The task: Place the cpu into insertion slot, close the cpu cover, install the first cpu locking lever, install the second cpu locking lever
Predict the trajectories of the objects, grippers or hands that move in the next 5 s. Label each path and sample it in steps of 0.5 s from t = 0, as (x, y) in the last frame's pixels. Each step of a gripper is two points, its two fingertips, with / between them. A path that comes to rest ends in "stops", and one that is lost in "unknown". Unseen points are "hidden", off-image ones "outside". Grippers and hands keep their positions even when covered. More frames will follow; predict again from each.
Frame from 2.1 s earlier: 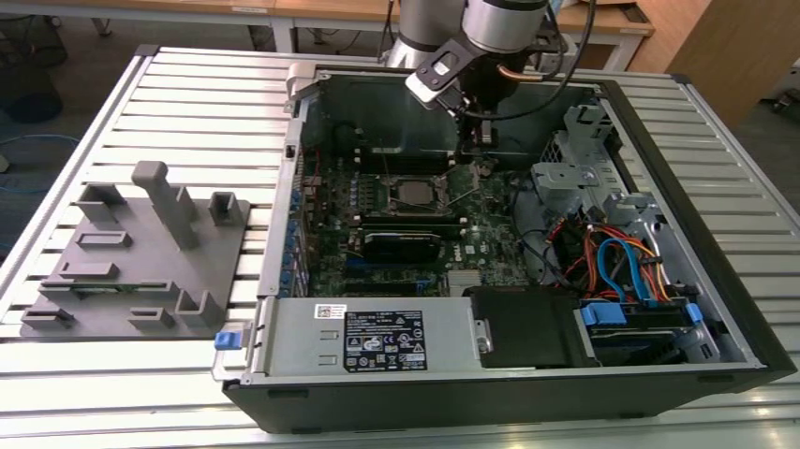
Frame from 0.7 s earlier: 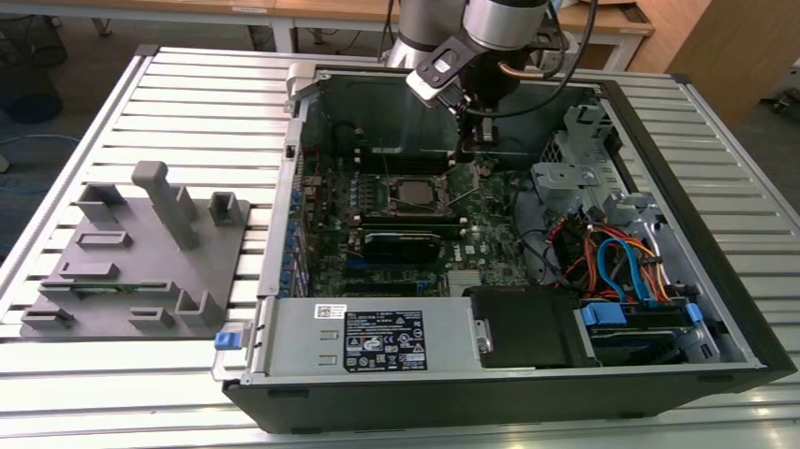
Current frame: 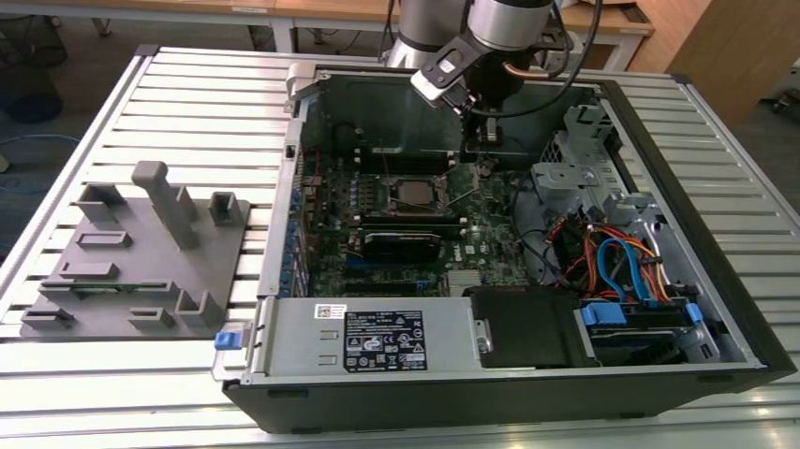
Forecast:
gripper: (466, 169)/(466, 169) (470, 169)/(470, 169) (473, 169)/(473, 169) (475, 169)/(475, 169) (475, 169)/(475, 169) (475, 169)/(475, 169) (476, 169)/(476, 169) (479, 171)/(479, 171) (483, 173)/(483, 173) (487, 175)/(487, 175) (489, 177)/(489, 177)

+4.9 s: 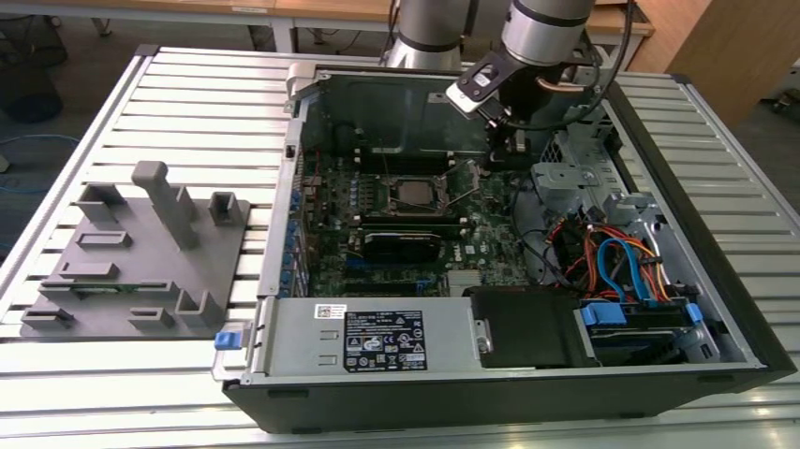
gripper: (489, 176)/(489, 176) (488, 179)/(488, 178) (488, 180)/(488, 180) (487, 181)/(487, 181) (482, 181)/(482, 181) (482, 181)/(482, 180) (481, 181)/(481, 180) (479, 181)/(479, 180) (477, 181)/(477, 180) stops

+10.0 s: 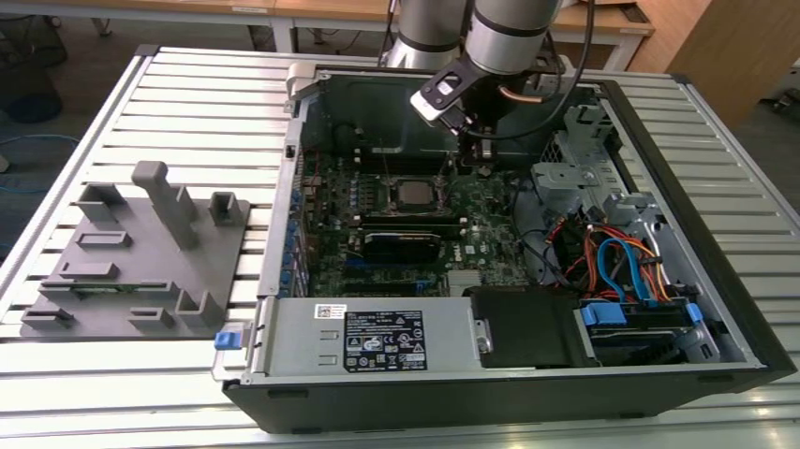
metal CPU socket cover: (444, 175) (443, 175) (442, 175) (441, 175) (440, 175) (439, 175) (438, 175) (435, 175) (424, 185) (416, 192) (416, 192)

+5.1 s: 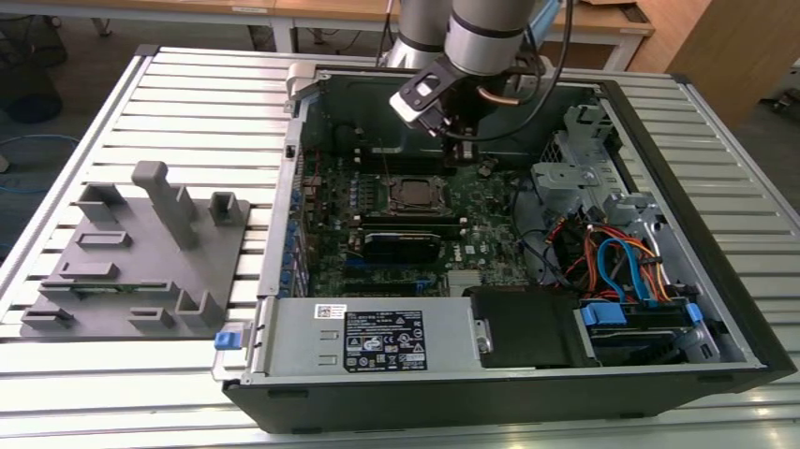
gripper: (445, 183)/(445, 182) (434, 185)/(434, 185) (426, 188)/(426, 188) (419, 192)/(418, 192) (411, 195)/(411, 195) (405, 197)/(405, 197) stops

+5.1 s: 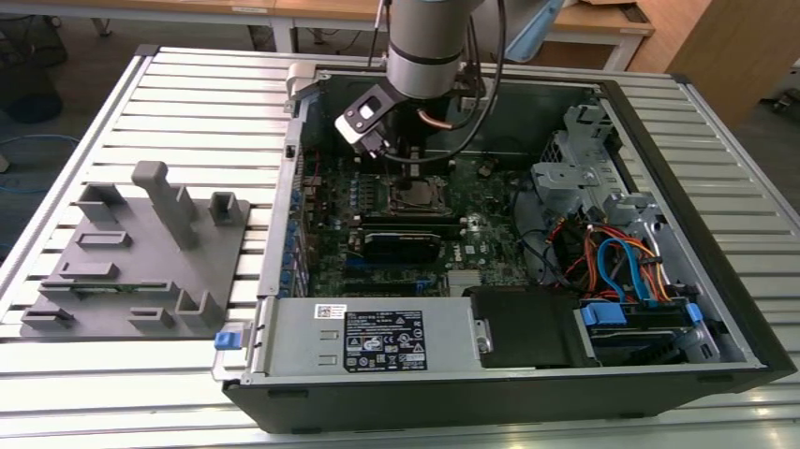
gripper: (404, 197)/(404, 196) (410, 197)/(410, 197) (415, 197)/(415, 197) (416, 197)/(416, 197) (416, 197)/(416, 197) (416, 196)/(416, 196) (417, 193)/(417, 193) (417, 190)/(417, 190) stops

